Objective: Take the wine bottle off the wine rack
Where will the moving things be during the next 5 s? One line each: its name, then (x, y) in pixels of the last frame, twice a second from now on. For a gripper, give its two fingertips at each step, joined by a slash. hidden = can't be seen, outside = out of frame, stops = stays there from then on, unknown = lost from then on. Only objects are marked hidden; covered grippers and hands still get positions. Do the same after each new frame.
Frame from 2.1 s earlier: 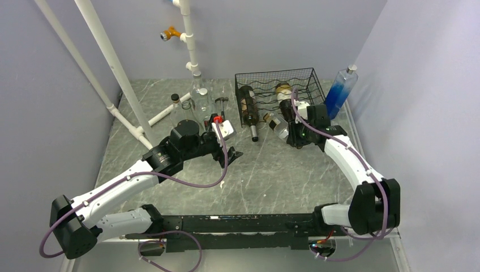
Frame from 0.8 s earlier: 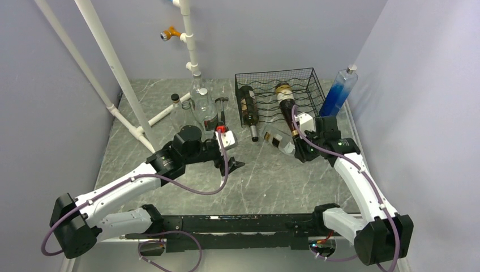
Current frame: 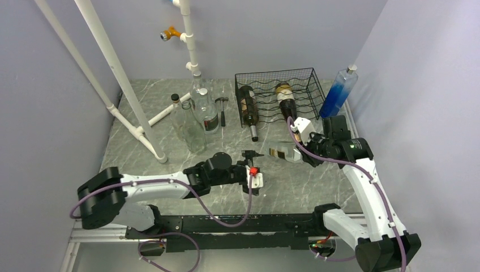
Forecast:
clear liquor bottle with black-gold label: (287, 153) (286, 158) (282, 158) (279, 159) (277, 159) (273, 160) (270, 162) (269, 165) (270, 166) (274, 167) (288, 167)
robot's left gripper: (264, 156)/(266, 181) (278, 146)/(285, 169) (285, 145)/(293, 168) (286, 146)/(293, 165) (285, 147)/(291, 164) (281, 149)/(288, 165) (277, 151)/(286, 166) (275, 151)/(285, 165) (275, 152)/(285, 166) (276, 147)/(288, 167) (270, 150)/(281, 171)
robot's right gripper: (304, 159)/(308, 153) (302, 160)/(305, 154) (298, 160)/(301, 154) (293, 160)/(296, 154) (292, 159)/(295, 153) (283, 162)/(292, 143) (278, 152)/(286, 133) (274, 154)/(277, 140) (273, 148)/(274, 142) (277, 148)/(278, 142) (288, 145)/(290, 140)

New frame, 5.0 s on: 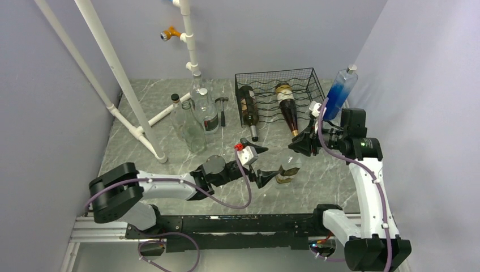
clear liquor bottle with black-gold label: (289, 167) (310, 156) (326, 141) (335, 127) (338, 118) stops
robot's left gripper: (268, 150)/(279, 171) (255, 157)/(266, 178) (249, 158)/(260, 179) (244, 159)/(257, 179) (243, 160)/(256, 179) (242, 161)/(255, 180) (241, 162)/(255, 180) (239, 161)/(253, 176) (239, 159)/(254, 173) (238, 161)/(253, 173) (232, 163)/(249, 173)
robot's right gripper: (289, 145)/(292, 140) (308, 134)/(313, 130) (327, 119)/(332, 116) (339, 104)/(344, 102) (344, 95)/(349, 93) (345, 92)/(351, 91) (343, 88)/(358, 83) (342, 83)/(363, 73) (330, 97)/(349, 85) (298, 121)/(311, 107) (266, 134)/(277, 122)

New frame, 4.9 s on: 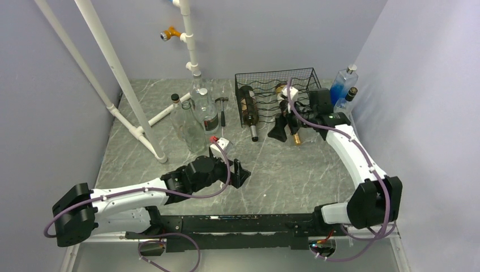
dark green wine bottle with grey neck: (249, 109) (249, 109) (249, 109) (249, 109) (249, 109) (250, 110) (253, 118) (257, 127) (260, 134) (261, 143) (260, 150)
robot's left gripper: (233, 162)/(250, 172) (228, 164)/(245, 173) (219, 166)/(237, 174) (215, 166)/(234, 173) (214, 166)/(233, 173) (214, 166)/(233, 174) (212, 167)/(231, 174) (211, 167)/(230, 174) (215, 165)/(232, 177) (225, 159)/(239, 177) (239, 156)/(247, 178)
robot's right gripper: (269, 134)/(279, 121) (256, 133)/(270, 124) (253, 128)/(269, 124) (248, 131)/(262, 129) (247, 128)/(257, 127) (249, 128)/(254, 128) (255, 135)/(260, 135) (263, 144)/(267, 144) (271, 149)/(276, 147) (276, 159)/(280, 157) (279, 161)/(283, 158)

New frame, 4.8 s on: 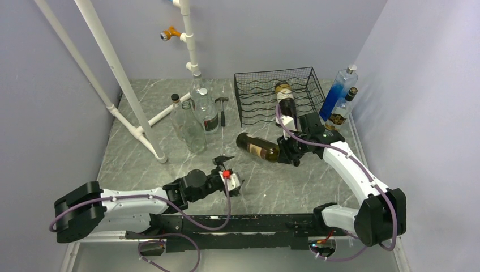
dark green wine bottle with grey neck: (261, 148) (258, 155) (254, 157) (252, 160) (251, 161) (248, 164) (247, 166) (247, 170) (247, 171) (248, 172) (251, 173)
robot's left gripper: (234, 157)/(244, 179) (250, 152)/(257, 174) (259, 148)/(266, 170) (260, 150)/(265, 169) (260, 152)/(264, 170) (256, 155)/(261, 173) (252, 156)/(259, 174) (250, 158)/(258, 176) (252, 159)/(260, 177) (253, 160)/(261, 178) (256, 161)/(263, 179)
robot's right gripper: (279, 160)/(283, 157) (278, 164)/(281, 160) (275, 165)/(278, 161) (273, 167)/(275, 163) (273, 168)/(275, 163) (268, 172)/(274, 159) (278, 153)/(284, 138) (277, 166)/(276, 142) (274, 169)/(270, 146) (271, 168)/(267, 155) (270, 162)/(269, 154)

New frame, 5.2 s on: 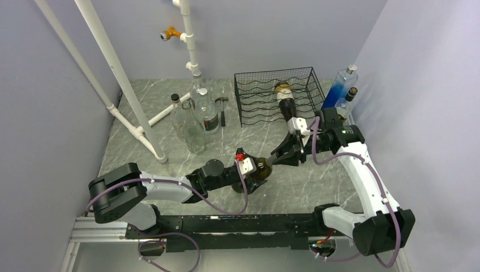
dark green wine bottle with grey neck: (254, 173) (271, 164) (292, 156) (313, 147) (332, 140) (340, 137) (344, 136) stops
robot's left gripper: (258, 159)/(267, 180) (255, 153)/(265, 176) (243, 155)/(254, 177) (240, 156)/(252, 177) stops
robot's right gripper: (272, 161)/(271, 154) (287, 151)/(289, 144) (302, 143)/(304, 137) (321, 132)/(325, 127) (341, 121)/(346, 118) (351, 115)/(357, 112) (353, 115)/(358, 112) (349, 116)/(364, 109) (351, 111)/(372, 99) (329, 111)/(346, 96) (293, 135)/(304, 118)

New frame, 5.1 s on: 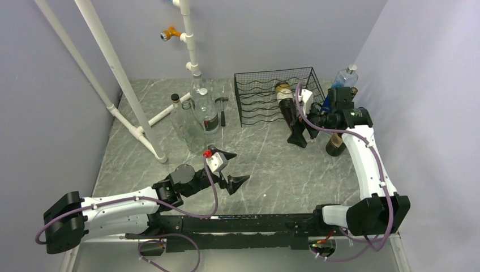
dark wine bottle with gold foil: (287, 107) (287, 107) (287, 107) (287, 107) (287, 107) (287, 107) (287, 107) (287, 107) (288, 108) (289, 112) (291, 116)
robot's right gripper: (288, 140)/(299, 124) (286, 144)/(299, 130) (285, 141)/(301, 130) (286, 139)/(303, 130) (286, 137)/(304, 131) (285, 136)/(301, 132) (285, 134)/(296, 131) (287, 132)/(295, 131) (289, 132)/(295, 131) (290, 135)/(297, 134) (292, 141)/(299, 140)

